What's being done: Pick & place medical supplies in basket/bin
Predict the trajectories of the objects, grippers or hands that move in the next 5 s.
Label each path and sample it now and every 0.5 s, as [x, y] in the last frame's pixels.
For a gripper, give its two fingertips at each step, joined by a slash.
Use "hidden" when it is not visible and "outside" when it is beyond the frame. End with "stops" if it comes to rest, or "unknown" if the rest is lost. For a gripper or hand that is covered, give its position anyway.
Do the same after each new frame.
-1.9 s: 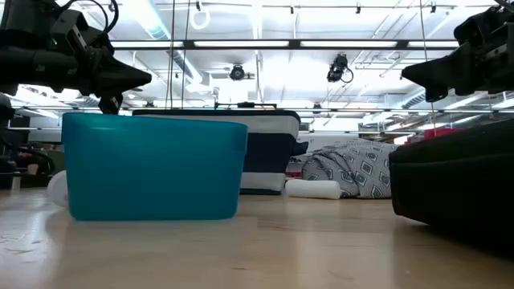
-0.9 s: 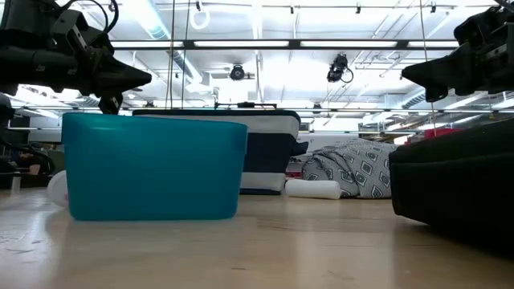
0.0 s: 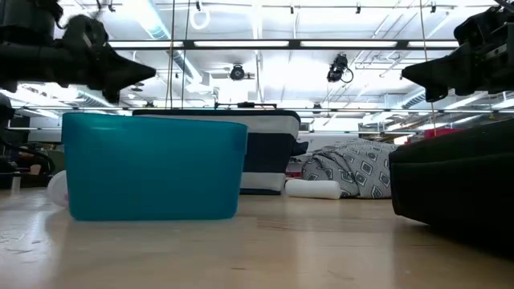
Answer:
robot's left gripper: [156, 74]/[156, 74] [157, 68]/[157, 68] [157, 64]/[157, 64] [157, 65]/[157, 65] [157, 65]/[157, 65] [157, 69]/[156, 66] [159, 85]/[155, 70] [158, 90]/[154, 76] stops
robot's right gripper: [403, 73]/[401, 75] [403, 73]/[401, 75] [403, 73]/[401, 75] [401, 71]/[398, 72] [397, 60]/[396, 62] [399, 76]/[396, 83] [393, 85]/[385, 99] [411, 111]/[398, 117] outside/[491, 144] outside outside

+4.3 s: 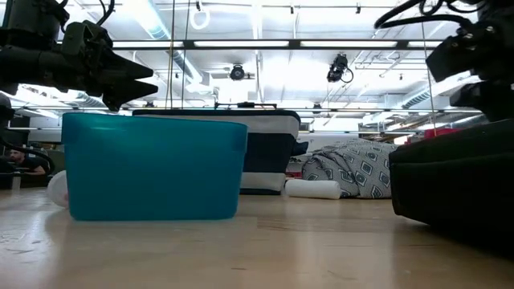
white gauze roll: hidden hidden hidden hidden hidden [436, 134] [355, 94] [260, 59] [200, 80] [198, 93] hidden
robot's right gripper: outside outside outside outside outside [472, 142]/[470, 142] [344, 105]/[343, 105] [247, 33]/[246, 34] [191, 59]/[191, 60] [195, 79]/[194, 81] [199, 81]/[194, 86]

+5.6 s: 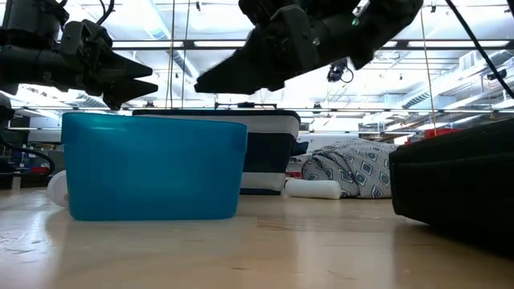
white gauze roll: [313, 189] [313, 189] [313, 189] [313, 189] [312, 189] [306, 177] [278, 121] [250, 64] [218, 48] [186, 88] [177, 105]
robot's right gripper: [200, 82]/[197, 87] [273, 123]/[267, 124] [302, 155]/[298, 154] [310, 172]/[307, 169] [314, 199]/[310, 193] [319, 198]/[317, 197] [306, 182]/[304, 182] [263, 93]/[261, 95] [207, 43]/[205, 46] [177, 99]/[176, 101] [177, 116]/[175, 118]

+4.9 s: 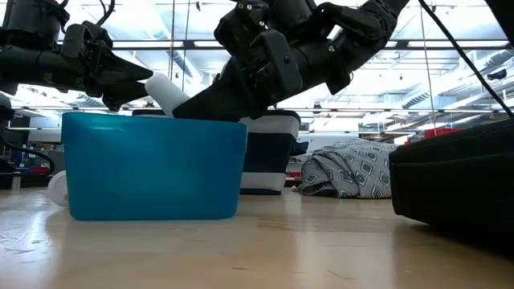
white gauze roll: hidden hidden hidden hidden hidden hidden hidden hidden [401, 189] [359, 168] [283, 103]
robot's right gripper: [176, 115]/[175, 117] [178, 117]/[174, 120] [228, 86]/[221, 89] [370, 144]/[351, 145] [432, 149]/[406, 153] [465, 179]/[435, 180] [460, 208]/[430, 205] [439, 208]/[431, 207] [418, 204]/[413, 203] [353, 181]/[350, 180] [265, 109]/[263, 110]

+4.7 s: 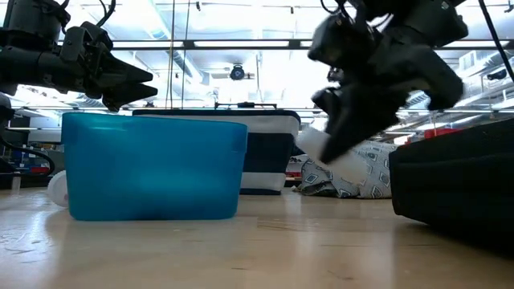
white gauze roll: [332, 155] [251, 69] [207, 60] [198, 88] [191, 103] [183, 112] [174, 129] [175, 129] [175, 129] hidden hidden
robot's left gripper: [157, 93]/[152, 81] [157, 93]/[152, 81] [158, 90]/[153, 78] [158, 90]/[153, 78] [158, 90]/[153, 78] [158, 90]/[153, 78] [158, 90]/[153, 78] [158, 90]/[153, 78] [157, 93]/[152, 81] [157, 113]/[151, 101] [153, 106]/[140, 92]
robot's right gripper: [318, 159]/[316, 159] [237, 65]/[236, 67] [195, 56]/[195, 58] [181, 99]/[180, 102] [180, 99]/[180, 103] [181, 94]/[180, 102] [182, 102]/[182, 107] [181, 102]/[182, 107] [192, 68]/[194, 72] [234, 123]/[233, 121] [248, 133]/[245, 129]

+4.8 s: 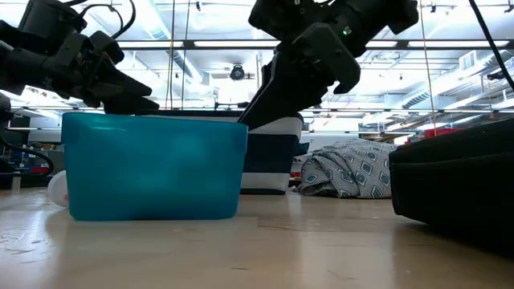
robot's left gripper: [157, 111]/[149, 97] [141, 98]/[121, 83] [156, 90]/[146, 81] [135, 37]/[112, 21] [135, 38]/[113, 23] [133, 78]/[113, 65] [135, 98]/[114, 80] [111, 124]/[94, 93] [107, 166]/[103, 146] [120, 169]/[119, 160] [116, 186]/[112, 179]
robot's right gripper: [242, 128]/[240, 125] [259, 143]/[254, 138] [232, 74]/[230, 76] [231, 99]/[233, 98] [235, 109]/[235, 109] [228, 101]/[228, 101] [246, 109]/[244, 107] [276, 124]/[271, 116] [287, 130]/[280, 121] [288, 131]/[281, 122] [290, 133]/[283, 123]

